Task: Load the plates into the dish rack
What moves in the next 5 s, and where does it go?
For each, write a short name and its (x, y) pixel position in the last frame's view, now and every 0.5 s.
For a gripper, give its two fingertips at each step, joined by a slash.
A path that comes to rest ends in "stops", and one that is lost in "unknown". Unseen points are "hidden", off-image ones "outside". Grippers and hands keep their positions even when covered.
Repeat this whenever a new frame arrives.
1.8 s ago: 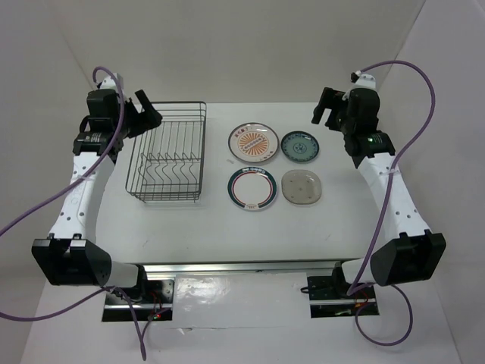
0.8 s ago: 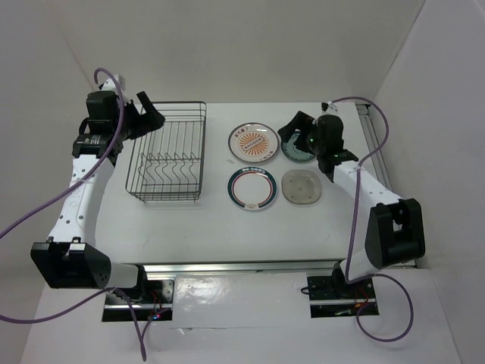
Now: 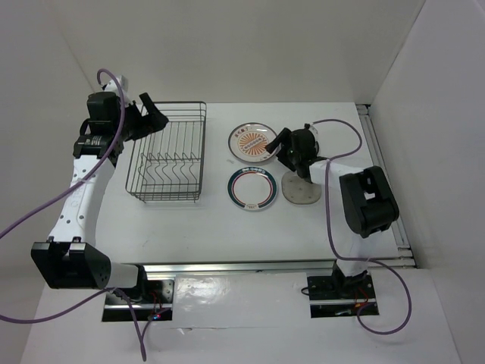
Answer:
orange sunburst plate: (253, 143) (253, 143) (252, 142) (246, 140) (251, 138) (250, 115) (217, 139) (209, 138) (208, 139) (192, 136) (154, 119)
robot's left gripper: (143, 126)/(166, 118) (144, 126)/(167, 118) (144, 126)/(167, 118) (144, 126)/(167, 118) (146, 127)/(169, 119) (163, 128)/(182, 123) (178, 134)/(192, 129) (182, 138)/(194, 133) (187, 133)/(188, 133) (182, 136)/(183, 135) (131, 116)/(133, 116)
robot's right gripper: (266, 147)/(282, 159) (261, 148)/(276, 160) (262, 149)/(270, 157) (264, 151)/(264, 151) (270, 149)/(270, 150) (270, 125)/(270, 125) (242, 138)/(242, 138) (235, 136)/(235, 136) (235, 136)/(235, 136) (228, 135)/(239, 136) (245, 135)/(265, 134)

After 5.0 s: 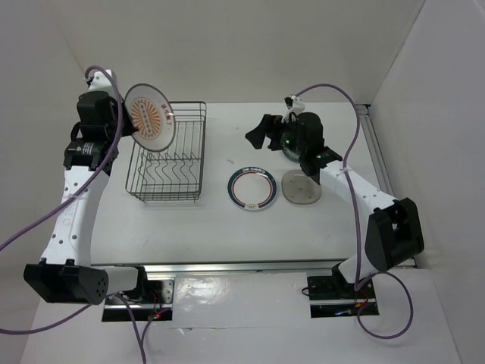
orange sunburst plate: (149, 118) (136, 131) (134, 139) (136, 138) (137, 142) (142, 146) (145, 150) (149, 156) stops
robot's left gripper: (128, 117)/(130, 117) (110, 140)/(112, 140) (117, 142)/(119, 142) (115, 137)/(117, 137) (118, 142)/(120, 142) (124, 144)/(126, 144) (124, 145)/(128, 145) (127, 147)/(137, 146) (122, 139)/(151, 137) (158, 128)/(184, 128) (181, 139)/(203, 138)
robot's right gripper: (246, 135)/(266, 134) (244, 149)/(264, 146) (241, 157)/(259, 154) (240, 157)/(258, 154) (240, 157)/(259, 154) (241, 156)/(259, 152) (241, 157)/(259, 154) (242, 157)/(260, 153) (248, 154)/(268, 152) (261, 172)/(283, 174) (265, 192)/(287, 197)

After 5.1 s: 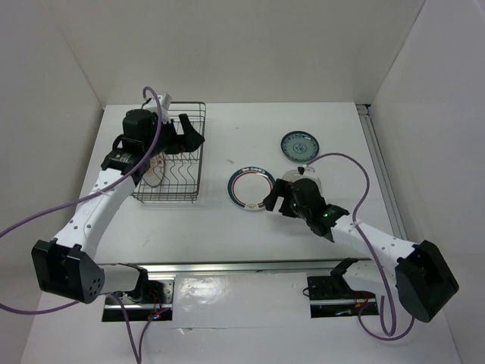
white plate with green and red rim: (252, 189) (252, 189) (251, 188) (245, 186) (247, 185) (248, 167) (235, 172) (232, 171) (230, 169) (217, 160) (185, 145)
robot's left gripper: (182, 139)/(203, 138) (180, 135)/(203, 136) (182, 136)/(204, 137) (182, 136)/(204, 137) (183, 137)/(205, 137) (191, 141)/(211, 142) (202, 145)/(219, 148) (214, 154)/(223, 156) (219, 153)/(221, 154) (202, 144)/(203, 145) (171, 131)/(173, 132)
robot's right gripper: (264, 200)/(286, 206) (261, 204)/(280, 210) (257, 195)/(273, 203) (262, 197)/(263, 197) (266, 194)/(266, 194) (273, 174)/(273, 174) (260, 176)/(261, 176) (256, 171)/(256, 171) (255, 168)/(263, 169) (256, 167)/(275, 168) (257, 166)/(280, 166)

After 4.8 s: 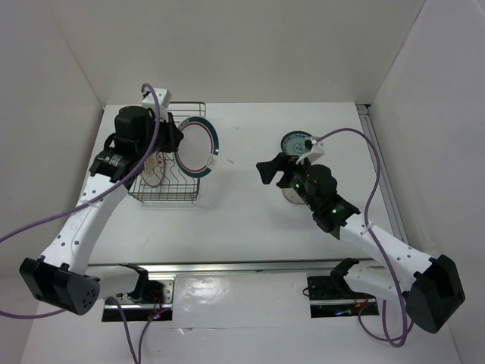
white plate with green and red rim: (196, 147) (172, 142) (153, 138) (151, 135) (154, 141) (158, 145) (162, 151) (165, 157) stops
robot's left gripper: (181, 134)/(183, 134) (153, 131)/(156, 131) (139, 129)/(141, 129) (137, 122)/(139, 123) (142, 128)/(145, 129) (148, 132)/(151, 133) (153, 138)/(156, 139) (153, 141)/(160, 142) (155, 131)/(181, 136) (202, 141)/(226, 147) (215, 142)/(236, 150)
robot's right gripper: (258, 163)/(280, 164) (254, 170)/(277, 168) (249, 174)/(270, 169) (245, 178)/(266, 172) (244, 179)/(264, 173) (244, 179)/(264, 173) (244, 178)/(265, 172) (245, 179)/(265, 173) (252, 174)/(274, 170) (295, 146)/(316, 153) (304, 150)/(321, 160)

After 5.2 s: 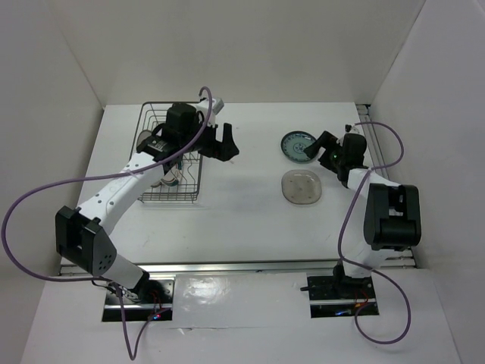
smoky glass plate: (302, 187) (302, 187) (302, 187) (302, 187) (297, 183) (265, 180) (255, 172) (253, 169) (208, 141) (151, 132) (158, 139)
robot's left gripper: (218, 143)/(238, 151) (221, 145)/(240, 153) (222, 147)/(241, 155) (222, 147)/(241, 155) (219, 147)/(239, 154) (224, 153)/(244, 157) (235, 163)/(246, 165) (240, 162)/(241, 163) (202, 130)/(204, 131) (132, 128)/(135, 128) (140, 135)/(142, 135)
robot's right gripper: (306, 150)/(322, 160) (312, 167)/(330, 177) (313, 178)/(327, 187) (315, 186)/(321, 190) (316, 188)/(316, 188) (285, 181)/(285, 181) (273, 171)/(273, 171) (266, 169)/(279, 171) (267, 171)/(283, 172) (265, 175)/(281, 175) (264, 176)/(281, 175)

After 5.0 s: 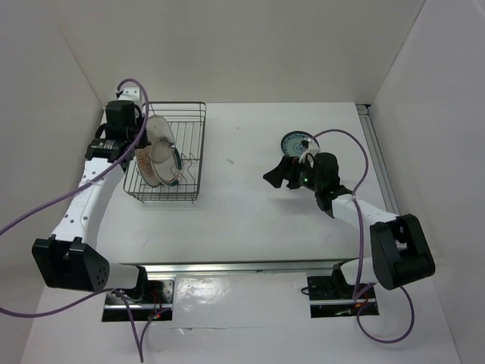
smoky glass plate: (158, 139) (164, 143) (169, 151) (171, 153) (171, 154) (174, 157) (178, 162) stops
robot's left gripper: (140, 135)/(142, 135) (146, 137)/(148, 137) (154, 147)/(156, 147) (154, 147)/(156, 147) (153, 147)/(156, 147) (154, 150)/(163, 150) (148, 148)/(175, 148) (166, 146)/(193, 145) (177, 148)/(202, 149) stops
robot's right gripper: (264, 176)/(281, 175) (264, 174)/(281, 173) (265, 173)/(281, 171) (265, 173)/(281, 172) (265, 173)/(281, 172) (265, 174)/(281, 172) (267, 172)/(285, 171) (301, 161)/(319, 170) (306, 153)/(319, 167) (311, 148)/(317, 155) (312, 151)/(312, 151)

